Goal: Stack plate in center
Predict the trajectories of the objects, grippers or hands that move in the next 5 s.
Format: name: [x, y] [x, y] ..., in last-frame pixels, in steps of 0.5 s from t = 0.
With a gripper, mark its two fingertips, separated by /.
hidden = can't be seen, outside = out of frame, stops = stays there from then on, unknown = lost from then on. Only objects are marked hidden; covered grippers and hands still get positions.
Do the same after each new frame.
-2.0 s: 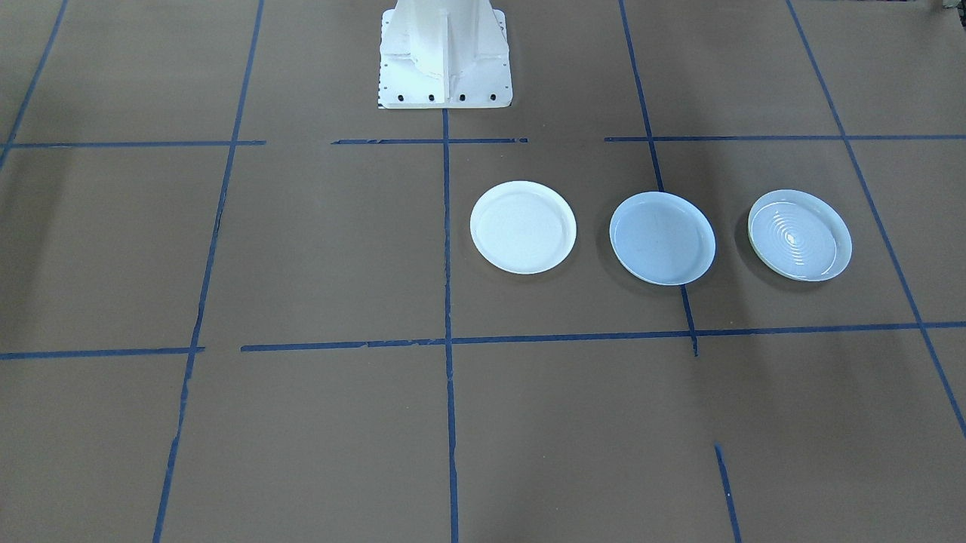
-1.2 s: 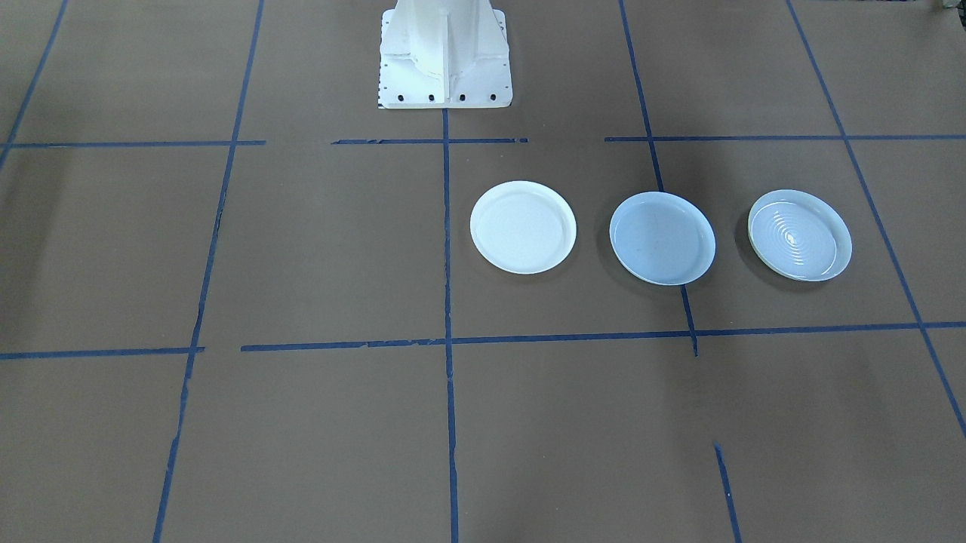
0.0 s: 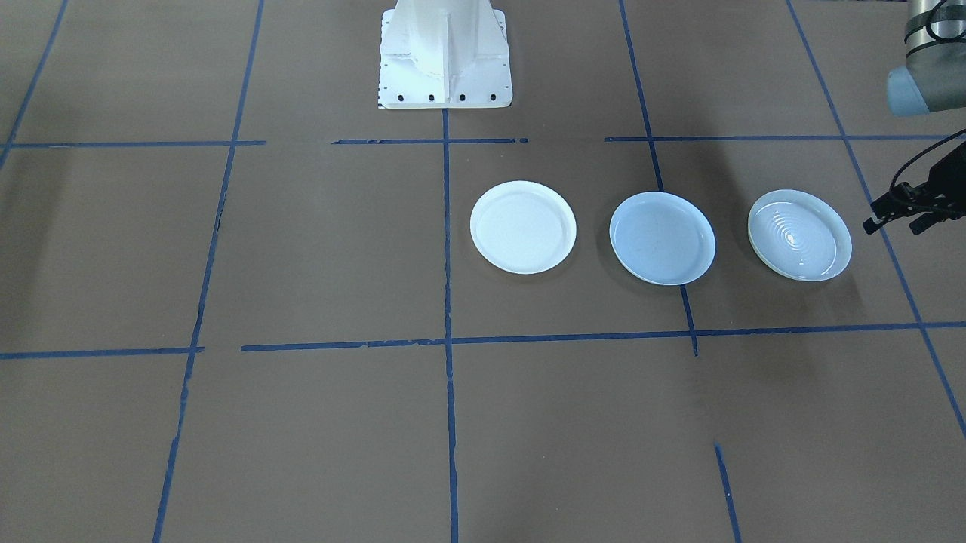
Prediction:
light blue plate: [800, 235] [800, 235] [799, 235] [798, 235] [798, 232] [802, 216] [794, 207] [759, 213] [722, 221] [682, 232] [663, 237]
black gripper: [866, 229]/[913, 231] [841, 233]/[887, 234] [837, 235]/[869, 235] [835, 236]/[853, 236] [835, 233]/[841, 233] [842, 217]/[848, 217] [837, 205]/[843, 206] [802, 206]/[808, 207] [768, 207]/[779, 208] [732, 208]/[758, 208] [689, 206]/[726, 206]

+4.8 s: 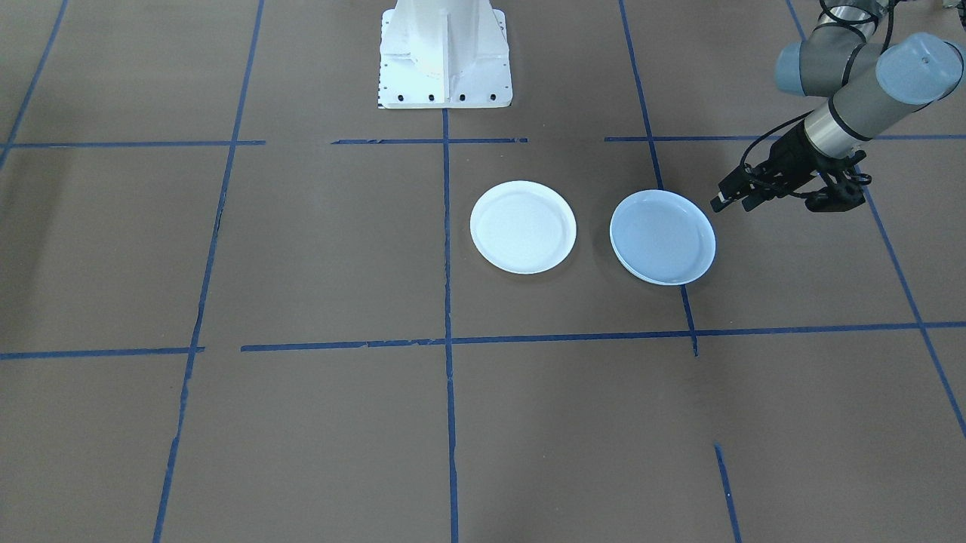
white plate: [522, 226] [522, 226] [522, 226] [522, 226] [522, 226] [522, 226] [522, 227] [521, 228] [521, 227] [524, 210] [527, 192]
black gripper: [714, 208]/[747, 208] [665, 204]/[704, 203] [615, 201]/[661, 200] [566, 210]/[614, 210] [559, 219]/[599, 219] [553, 226]/[585, 228] [557, 226]/[580, 227] [561, 225]/[575, 226] [565, 222]/[571, 222] [570, 201]/[576, 201] [575, 180]/[581, 180]

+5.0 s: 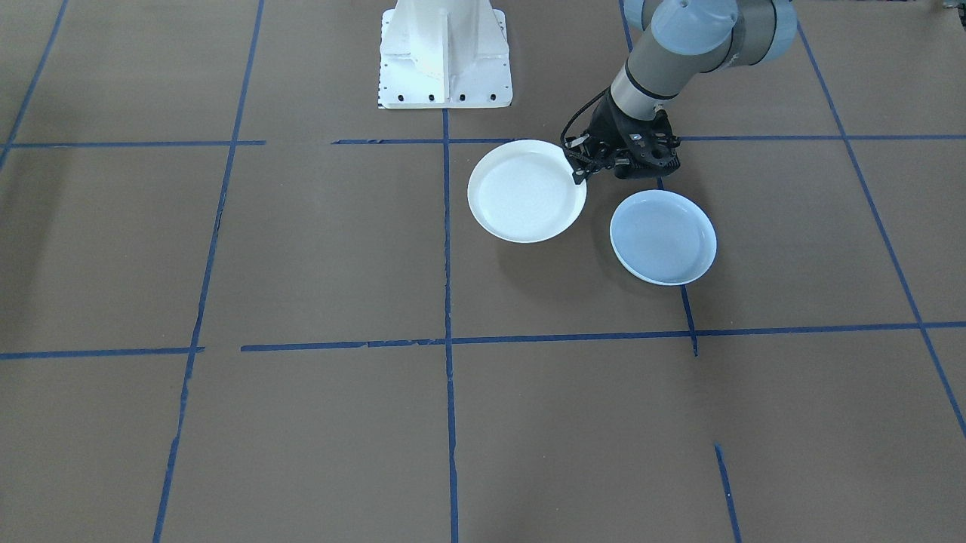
white plate: [527, 192] [593, 200] [634, 213] [671, 226] [674, 232] [666, 236] stops
black gripper: [575, 180]/[581, 180] [642, 189]/[648, 189] [682, 202]/[688, 202] [719, 215]/[725, 215] [751, 220]/[779, 225] [782, 221]/[838, 233] outside outside outside outside outside

